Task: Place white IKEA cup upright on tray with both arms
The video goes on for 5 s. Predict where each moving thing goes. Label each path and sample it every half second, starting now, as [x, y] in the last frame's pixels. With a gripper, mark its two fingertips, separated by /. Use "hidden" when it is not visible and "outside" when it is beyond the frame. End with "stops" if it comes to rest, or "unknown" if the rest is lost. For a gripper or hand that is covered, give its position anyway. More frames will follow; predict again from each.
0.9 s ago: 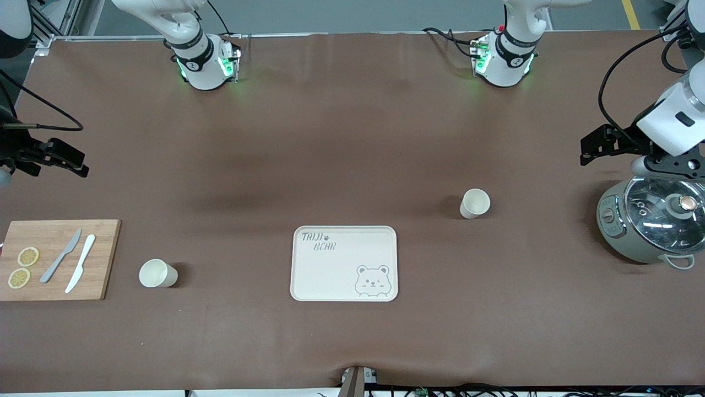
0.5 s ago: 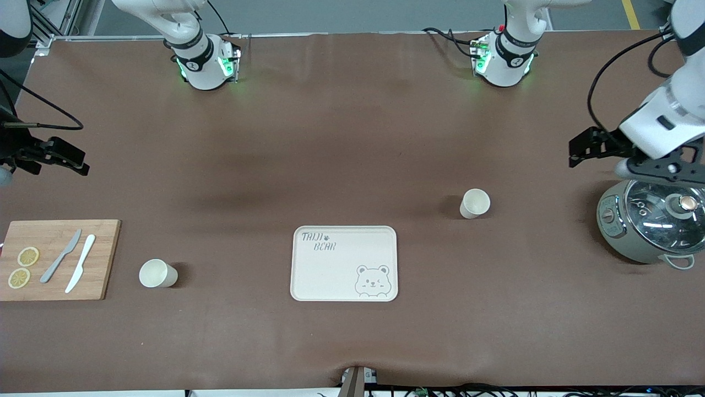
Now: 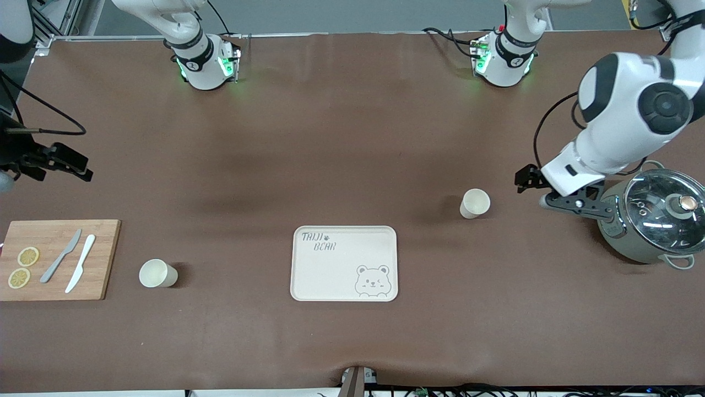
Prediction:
white cup: [157, 273] [157, 273] [157, 273] [157, 273] [159, 275] [162, 279] [166, 284] [185, 283] [237, 271] [287, 261] [305, 259]
white cup: [475, 203] [475, 203] [475, 203] [475, 203] [475, 203] [475, 203] [475, 203] [473, 212] [441, 224] [400, 236] [374, 247]
robot's left gripper: [519, 191]/[557, 198] [485, 200]/[517, 206] [473, 213]/[503, 219] [471, 213]/[500, 218] [472, 207]/[501, 212] [471, 205]/[499, 210] [471, 208]/[494, 212] [482, 217]/[485, 218] [451, 226]/[453, 226] [408, 239]/[409, 239] [384, 249]/[385, 249]
robot's right gripper: [48, 178]/[91, 178] [93, 223]/[131, 222] [133, 257]/[167, 255] [149, 271]/[180, 271] [155, 279]/[186, 279] [166, 280]/[177, 280] [169, 286]/[171, 286] [189, 285]/[190, 285] [245, 273]/[246, 274] [300, 264]/[301, 264] [315, 263]/[316, 263]

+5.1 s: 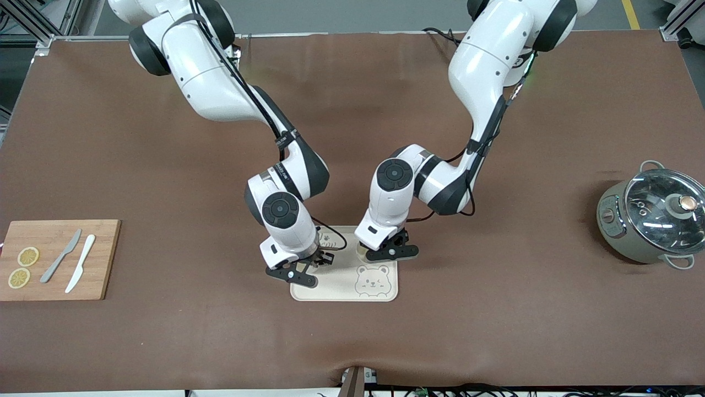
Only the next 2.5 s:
robot's left gripper: [380, 252]/[381, 252] [376, 258]/[377, 258] [369, 257]/[389, 254] [442, 260]/[480, 258] [529, 269]/[571, 270] [574, 228]/[619, 231]
robot's right gripper: [315, 263]/[317, 263] [303, 261]/[325, 267] [276, 265]/[306, 274] [205, 273]/[240, 279] [132, 262]/[171, 266] [85, 229]/[126, 231]

